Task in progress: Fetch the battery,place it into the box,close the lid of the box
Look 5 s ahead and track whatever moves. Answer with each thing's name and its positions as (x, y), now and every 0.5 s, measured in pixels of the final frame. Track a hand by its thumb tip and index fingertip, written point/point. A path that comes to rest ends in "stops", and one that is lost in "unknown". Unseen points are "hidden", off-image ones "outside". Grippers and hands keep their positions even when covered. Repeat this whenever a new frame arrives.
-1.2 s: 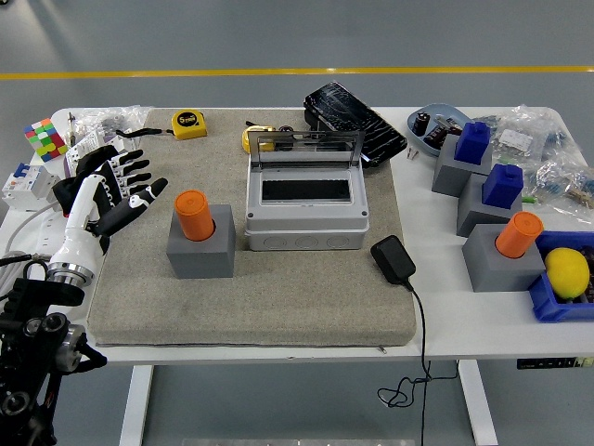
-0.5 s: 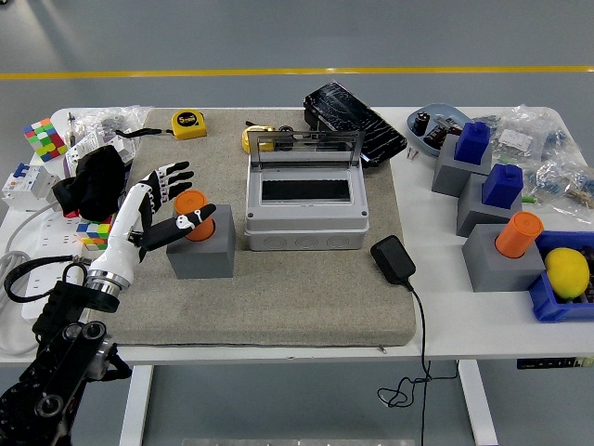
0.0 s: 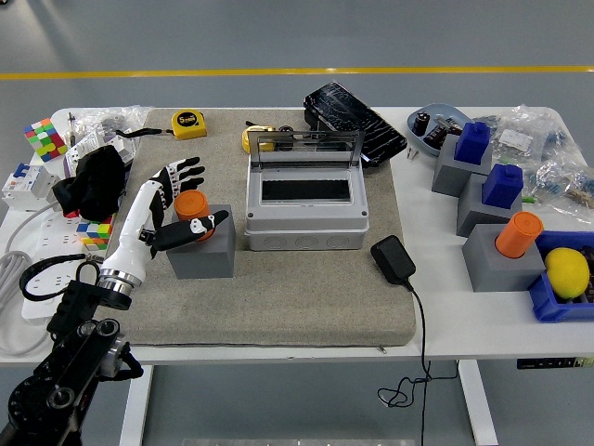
orange cylindrical battery: (194, 216) (194, 216) (191, 220) (208, 213) (268, 201) (297, 195) (296, 184) (295, 182) (306, 191) (312, 198) (312, 198)
white and black robot hand: (227, 213)/(199, 160) (230, 213)/(207, 170) (233, 206)/(214, 187) (250, 190)/(229, 192) (317, 198)/(296, 178) (346, 210)/(334, 169) (337, 207)/(337, 162) (333, 210)/(339, 157) (335, 217)/(357, 158) (337, 202)/(366, 138) (343, 188)/(348, 121)

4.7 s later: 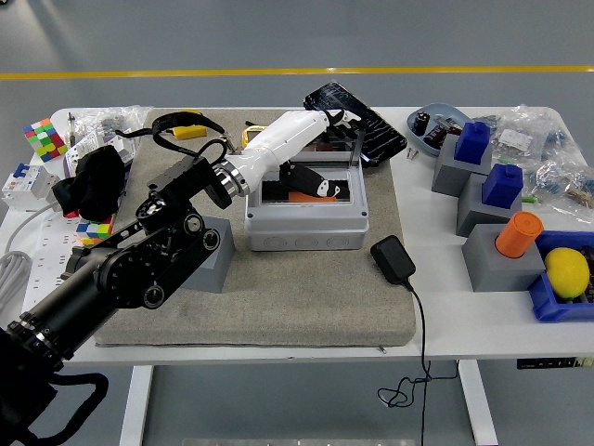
transparent hinged box lid: (305, 149) (305, 149) (307, 155) (313, 172) (314, 183) stops
white and black robot hand: (339, 190)/(366, 124) (345, 186)/(337, 120) (341, 203)/(347, 138) (353, 233)/(361, 168) (362, 238)/(368, 172) (304, 181)/(291, 117) (230, 144)/(201, 86) (217, 154)/(188, 98) (230, 177)/(206, 121) (239, 195)/(218, 141) (243, 196)/(223, 142)

